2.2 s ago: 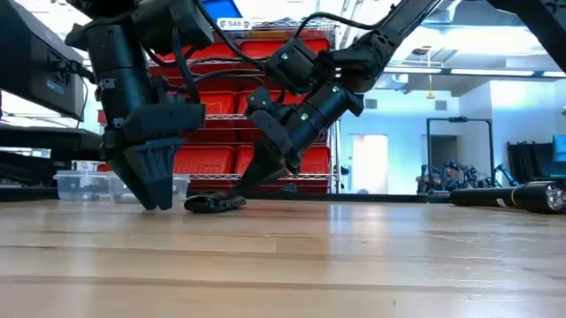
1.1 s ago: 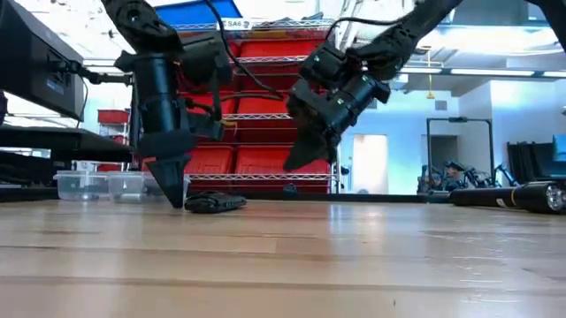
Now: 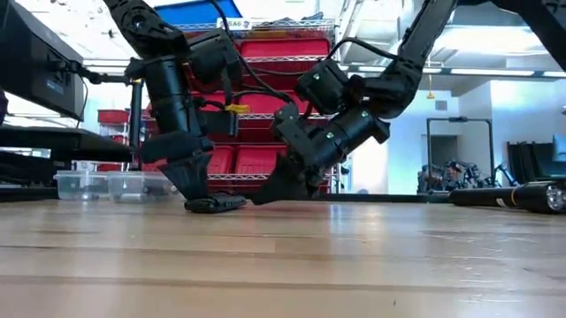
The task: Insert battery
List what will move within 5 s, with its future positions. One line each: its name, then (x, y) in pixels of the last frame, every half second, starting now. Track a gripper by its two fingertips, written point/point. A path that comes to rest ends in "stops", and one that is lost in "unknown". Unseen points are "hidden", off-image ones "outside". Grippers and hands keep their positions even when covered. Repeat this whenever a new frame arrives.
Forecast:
black remote control: (215, 203) (220, 202) (219, 203) (220, 203) (220, 203) (221, 203) (223, 203) (226, 203) stops
left gripper: (193, 202)/(203, 201) (203, 195)/(214, 196) (195, 199)/(207, 199) (191, 203)/(202, 203) (187, 207)/(196, 207) (183, 211)/(191, 211) (184, 212)/(192, 212) (185, 184)/(198, 177) (192, 187)/(216, 185) (202, 199)/(238, 205) (207, 191)/(239, 198)
right gripper: (249, 198)/(256, 204) (250, 201)/(256, 204) (256, 205)/(262, 209) (255, 204)/(261, 208) (254, 204)/(261, 207) (254, 203)/(260, 206) (253, 203)/(259, 206) (273, 173)/(279, 176) (296, 144)/(302, 151) (318, 117)/(324, 130) (328, 98)/(334, 112)

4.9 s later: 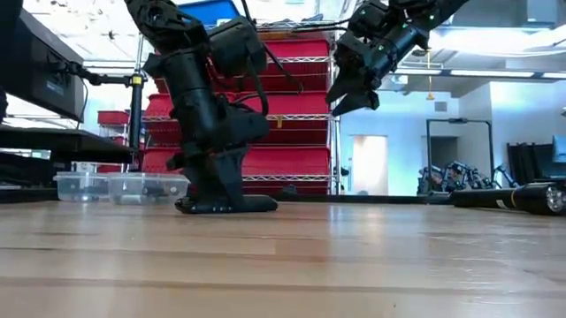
black remote control: (226, 204) (235, 198) (239, 204) (239, 204) (239, 204) (316, 195) (393, 194) (440, 200) (442, 202) stops
left gripper: (212, 203)/(239, 209) (184, 143)/(242, 151) (176, 140)/(226, 151) (134, 123)/(164, 129) (16, 95)/(42, 102) (18, 93)/(48, 93) (21, 93)/(53, 87) (30, 91)/(60, 89) (48, 86)/(73, 90) (67, 81)/(86, 90) (80, 77)/(97, 90)
right gripper: (326, 102)/(333, 116) (336, 83)/(341, 96) (346, 103)/(344, 119) (293, 163)/(298, 165) (254, 203)/(265, 210) (326, 195)/(341, 198) (396, 195)/(416, 194) (434, 179)/(459, 179) (431, 124)/(450, 128) (427, 70)/(441, 77) (435, 36)/(447, 49)

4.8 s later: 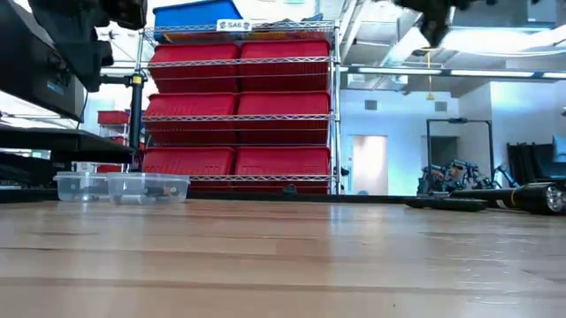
left gripper: (78, 78)/(94, 91) (83, 75)/(102, 87) (103, 70)/(115, 78) (106, 71)/(119, 79) (103, 68)/(132, 49) (115, 75)/(134, 29) (111, 109)/(129, 70) (107, 122)/(135, 90) (108, 128)/(135, 102) stops
right gripper: (424, 37)/(435, 47) (451, 34)/(465, 51) (435, 58)/(472, 110) (444, 62)/(473, 109) (442, 83)/(478, 122) stops

